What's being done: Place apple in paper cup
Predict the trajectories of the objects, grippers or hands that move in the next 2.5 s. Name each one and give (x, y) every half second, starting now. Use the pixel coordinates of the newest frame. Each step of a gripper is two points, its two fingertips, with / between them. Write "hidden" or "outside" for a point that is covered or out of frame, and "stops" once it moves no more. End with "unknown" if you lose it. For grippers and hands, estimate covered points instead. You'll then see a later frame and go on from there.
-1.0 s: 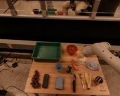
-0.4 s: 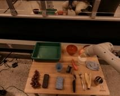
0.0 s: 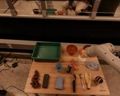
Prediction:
red-yellow apple: (83, 52) (84, 53) (84, 53) (83, 54) (82, 58) (82, 58)
robot's right gripper: (83, 52)/(84, 51) (83, 52)/(84, 51) (82, 55)/(86, 48) (81, 56)/(87, 48) stops

